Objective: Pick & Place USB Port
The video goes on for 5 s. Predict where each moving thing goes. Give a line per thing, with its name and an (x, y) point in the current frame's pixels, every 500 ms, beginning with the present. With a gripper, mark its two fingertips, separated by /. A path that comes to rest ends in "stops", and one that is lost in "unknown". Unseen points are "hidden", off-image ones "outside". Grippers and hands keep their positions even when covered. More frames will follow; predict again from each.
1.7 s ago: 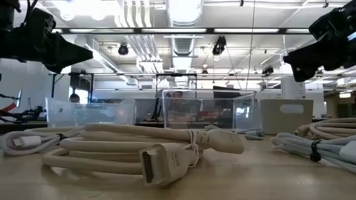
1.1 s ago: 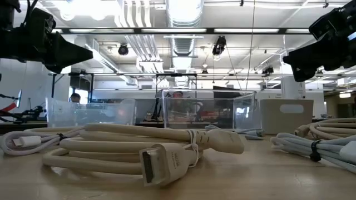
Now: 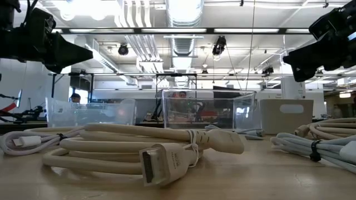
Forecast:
robot's left gripper: (90, 60)/(90, 59) (90, 60)/(90, 59) (90, 60)/(90, 59) (90, 60)/(90, 59) (90, 60)/(90, 59) (90, 60)/(90, 59) (90, 60)/(90, 59) (90, 60)/(90, 59) (90, 60)/(90, 59) (90, 60)/(90, 59) (83, 53)/(79, 49)
robot's right gripper: (288, 58)/(284, 61) (288, 58)/(284, 61) (288, 58)/(284, 61) (288, 58)/(284, 61) (288, 58)/(284, 61) (288, 58)/(284, 61) (288, 58)/(284, 61) (288, 58)/(284, 61) (288, 58)/(284, 61) (288, 58)/(284, 61) (286, 49)/(283, 51)

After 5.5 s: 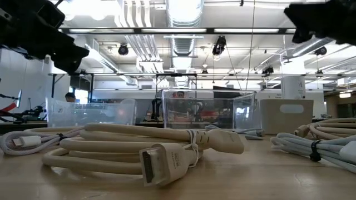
beige coiled cable: (61, 133) (61, 133) (61, 133) (62, 132) (73, 117) (96, 81) (94, 91) (90, 105) (90, 113) stops
robot's left gripper: (87, 59)/(74, 49) (80, 89)/(66, 82) (58, 122)/(39, 118) (45, 136)/(28, 133) (60, 104)/(59, 103) (94, 70)/(93, 70) (93, 90)/(93, 91) (88, 104)/(88, 106) (101, 89)/(99, 95) (124, 69)/(122, 67) (137, 76)/(132, 70)
robot's right gripper: (287, 7)/(284, 10) outside (242, 27)/(236, 34) (237, 50)/(231, 56) (230, 36)/(225, 41) stops

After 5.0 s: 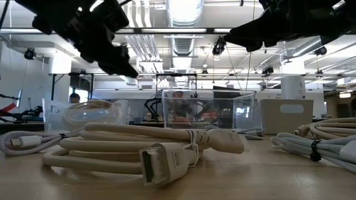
beige coiled cable: (92, 114) (92, 114) (92, 114) (92, 114) (92, 114) (92, 114) (92, 114) (92, 115) (90, 116) (86, 118) (85, 118)
beige coiled cable with large plugs: (142, 152) (142, 152) (143, 152) (140, 120) (138, 89) (124, 68) (107, 70) (98, 81) (90, 94) (85, 106) (85, 109)
robot's left gripper: (137, 76)/(132, 70) (149, 114)/(142, 110) (147, 148)/(143, 148) (147, 129)/(147, 128) (142, 68)/(142, 68) (117, 47)/(118, 47) (97, 47)/(98, 48) (83, 63)/(84, 64) (77, 78)/(79, 79) (73, 84)/(76, 86) (85, 71)/(93, 74)

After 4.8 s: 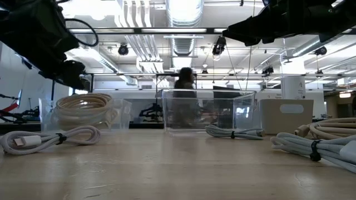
tan coiled cable: (338, 130) (338, 130) (338, 130) (338, 130) (338, 130) (338, 130) (338, 130) (330, 124) (284, 98) (230, 67) (211, 78)
robot's left gripper: (75, 80)/(82, 83) (105, 63)/(112, 63) (125, 61)/(126, 60) (149, 72)/(147, 74) (151, 80)/(149, 84) stops
robot's right gripper: (227, 31)/(222, 35) (227, 30)/(222, 35) (229, 38)/(225, 46) (225, 58)/(220, 65) (281, 85)/(274, 89) (322, 115)/(313, 113) (343, 134)/(338, 130) (348, 134)/(348, 134) (284, 89)/(284, 89) (227, 48)/(227, 48) (222, 80)/(223, 80)

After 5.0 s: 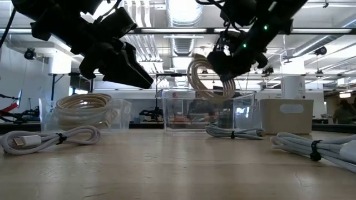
tan coiled cable: (211, 78) (219, 93) (219, 99) (218, 99) (217, 99) (213, 104) (207, 117) (204, 124) stops
robot's right gripper: (222, 80)/(223, 80) (228, 92)/(229, 92) (228, 93)/(230, 92) (225, 93)/(230, 91) (210, 80)/(216, 78) (215, 90)/(222, 89) (214, 94)/(220, 95) (208, 55)/(210, 62) outside outside outside

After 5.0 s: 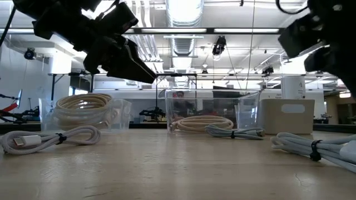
tan coiled cable: hidden hidden hidden (282, 86) (212, 77) (204, 89) (196, 82) (206, 103) (206, 108) stops
clear plastic bin: (212, 111) (212, 111) (212, 111) (212, 111) (211, 111) (209, 112) (208, 111) (211, 109) (213, 111) (214, 111) (202, 111)
robot's right gripper: outside outside outside (241, 76)/(240, 75) (209, 65)/(210, 64) (206, 87)/(206, 87) (202, 80)/(202, 80) (214, 96)/(214, 96) (214, 99)/(216, 97) (215, 89)/(218, 87) (216, 74)/(218, 73)

